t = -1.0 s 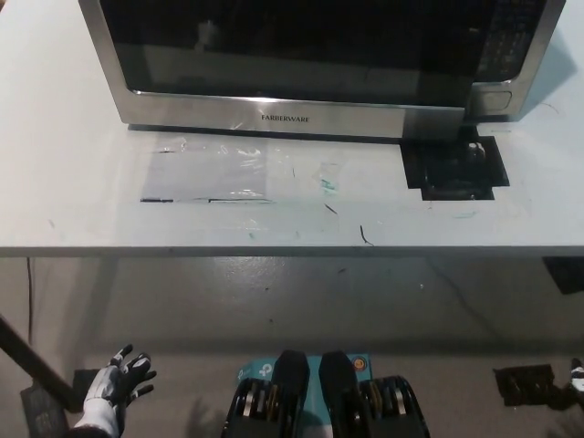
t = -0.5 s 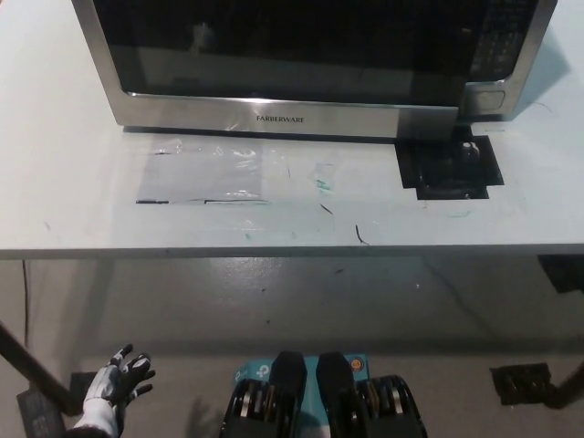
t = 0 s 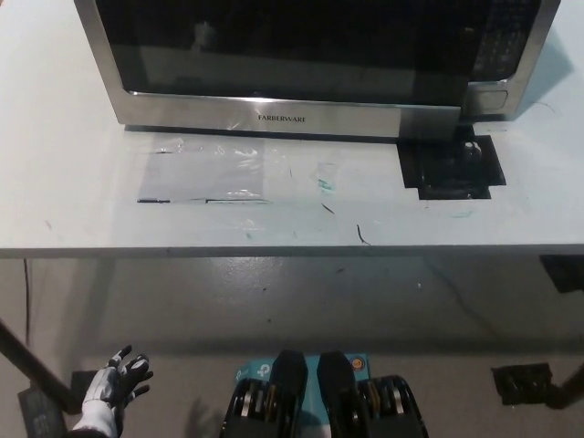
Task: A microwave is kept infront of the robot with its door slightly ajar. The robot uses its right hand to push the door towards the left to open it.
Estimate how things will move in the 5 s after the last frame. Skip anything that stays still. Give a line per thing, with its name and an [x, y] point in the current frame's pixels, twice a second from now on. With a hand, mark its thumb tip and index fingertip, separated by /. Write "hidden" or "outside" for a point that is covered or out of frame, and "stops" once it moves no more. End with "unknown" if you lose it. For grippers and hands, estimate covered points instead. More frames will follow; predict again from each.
microwave door with steel frame: [284, 57] [284, 57] [284, 57] [284, 57] [280, 57] [281, 73] [276, 96] [267, 114] [261, 121] [245, 140] [220, 162]
left robot hand: [145, 358]/[130, 348] [144, 359]/[129, 349] [143, 364]/[130, 355] [143, 364]/[128, 355] stops
right robot hand: outside [578, 130]/[582, 111] [540, 51]/[580, 5] [472, 43]/[531, 2] [438, 42]/[508, 0] [435, 103]/[518, 20] [422, 183]/[503, 80] [396, 250]/[476, 143] [387, 266]/[464, 162] [364, 311]/[433, 200] [389, 349]/[441, 256]

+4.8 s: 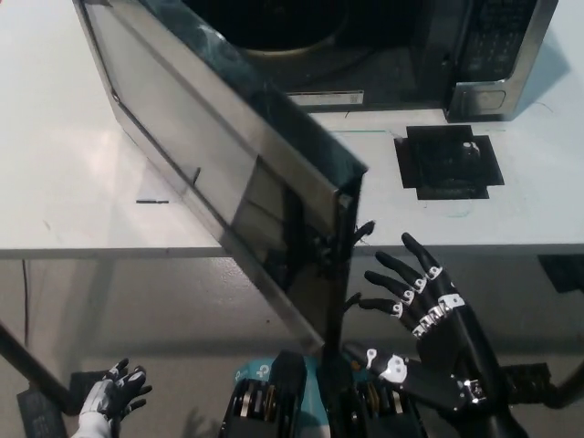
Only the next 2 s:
microwave door with steel frame: [232, 155] [202, 173] [176, 189] [170, 191] [176, 189]
left robot hand: [142, 369]/[127, 360] [143, 367]/[128, 357] [144, 364]/[130, 355] [146, 360]/[134, 350] [147, 356]/[136, 346]
right robot hand: [345, 348]/[404, 235] [455, 351]/[495, 286] [545, 361]/[568, 338] [545, 372]/[575, 353] [542, 371]/[574, 352]

